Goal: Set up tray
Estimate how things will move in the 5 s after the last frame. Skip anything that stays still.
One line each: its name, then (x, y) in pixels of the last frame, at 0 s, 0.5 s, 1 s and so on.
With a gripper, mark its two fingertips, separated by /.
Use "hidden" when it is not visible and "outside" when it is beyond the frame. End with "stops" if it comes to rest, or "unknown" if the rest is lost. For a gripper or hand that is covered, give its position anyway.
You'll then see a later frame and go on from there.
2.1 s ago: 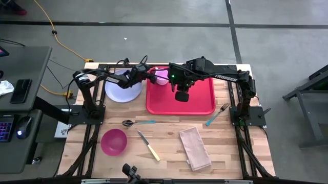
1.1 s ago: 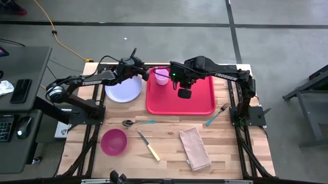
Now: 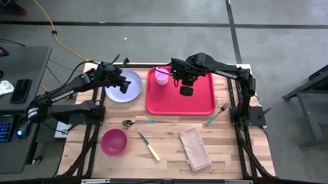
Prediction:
robot's left gripper: (126, 78)/(131, 82) (121, 83)/(126, 87) (122, 86)/(127, 90) (122, 86)/(127, 91) (122, 86)/(127, 90) (125, 90)/(128, 94) (127, 97)/(130, 103) stops
robot's right gripper: (186, 82)/(186, 80) (192, 73)/(193, 71) (201, 67)/(202, 65) (206, 65)/(207, 63) (206, 74)/(207, 72) (209, 79)/(210, 78) (206, 82)/(207, 81) (211, 82)/(212, 80) (214, 82)/(215, 80) stops

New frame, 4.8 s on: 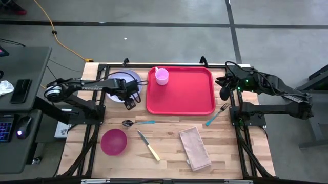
pale blue plate: (124, 86) (124, 86) (124, 86) (123, 85) (123, 84) (123, 83) (122, 81) (120, 80) (125, 72) (136, 70) (146, 69)
robot's left gripper: (127, 95)/(131, 101) (127, 96)/(131, 102) (127, 97)/(130, 103) (127, 97)/(130, 102) (128, 98)/(129, 99) (130, 96)/(131, 97) (131, 93)/(132, 93) (129, 91)/(129, 91) (133, 85)/(134, 85) (140, 85)/(140, 86) (151, 85)/(152, 86)
robot's right gripper: (214, 81)/(215, 79) (220, 81)/(221, 79) (226, 80)/(227, 79) (220, 86)/(222, 84) (220, 86)/(221, 85) (220, 86)/(221, 84) (220, 86)/(221, 85) (220, 87)/(221, 85) (220, 87)/(221, 86) (226, 88)/(227, 86) (222, 93)/(222, 91)

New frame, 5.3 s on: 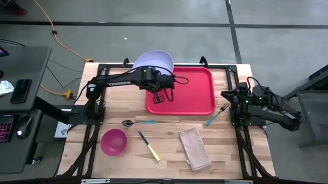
pale blue plate: (153, 68) (164, 74) (176, 78) (186, 82) (192, 86) (191, 89) (189, 89) (188, 89) (185, 90) (182, 90) (180, 91)
robot's left gripper: (157, 85)/(157, 86) (164, 92)/(164, 93) (175, 95)/(175, 96) (185, 97)/(185, 98) (188, 103)/(188, 104) (189, 104)/(189, 105) (185, 106)/(185, 106) (185, 103)/(185, 104) (182, 104)/(182, 104) (179, 105)/(179, 105) (178, 105)/(178, 105)

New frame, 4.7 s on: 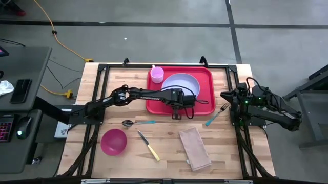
robot's left gripper: (178, 105)/(178, 105) (176, 106)/(176, 106) (177, 110)/(177, 110) (178, 110)/(177, 110) (176, 111)/(176, 111) (177, 110)/(177, 113) (177, 108)/(177, 114) (181, 105)/(181, 111) (179, 100)/(179, 107) (164, 99)/(165, 107) (161, 108)/(165, 115)

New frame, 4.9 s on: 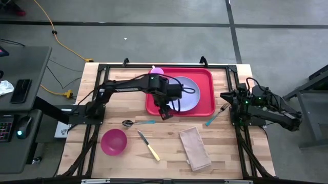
magenta bowl: (114, 142) (114, 142) (114, 142) (114, 142) (114, 142) (114, 142) (114, 142) (114, 142) (114, 143) (114, 143) (120, 138)
robot's left gripper: (162, 106)/(165, 112) (158, 122)/(162, 128) (149, 141)/(155, 148) (141, 152)/(148, 157) (132, 150)/(139, 155) (126, 149)/(133, 154) (123, 149)/(130, 153) (122, 147)/(128, 151) (122, 148)/(128, 152) (123, 150)/(126, 151) (123, 153)/(124, 153)

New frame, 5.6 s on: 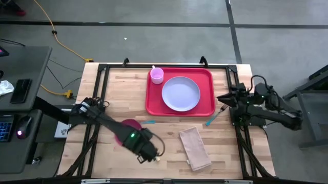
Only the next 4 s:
magenta bowl: (128, 133) (141, 115) (150, 102) (161, 96) (168, 101) (170, 102) (173, 103) (175, 101) (176, 99)
robot's left gripper: (137, 144)/(137, 145) (146, 127)/(146, 128) (150, 115)/(150, 115) (153, 106)/(153, 106) (158, 110)/(158, 110) (161, 111)/(161, 111) (164, 111)/(164, 111) (165, 110)/(165, 110) (166, 108)/(166, 109)
robot's right gripper: (216, 100)/(216, 98) (205, 102)/(205, 101) (192, 99)/(192, 98) (179, 87)/(179, 85) (178, 87)/(179, 86) (182, 91)/(183, 89) (184, 93)/(185, 91) stops

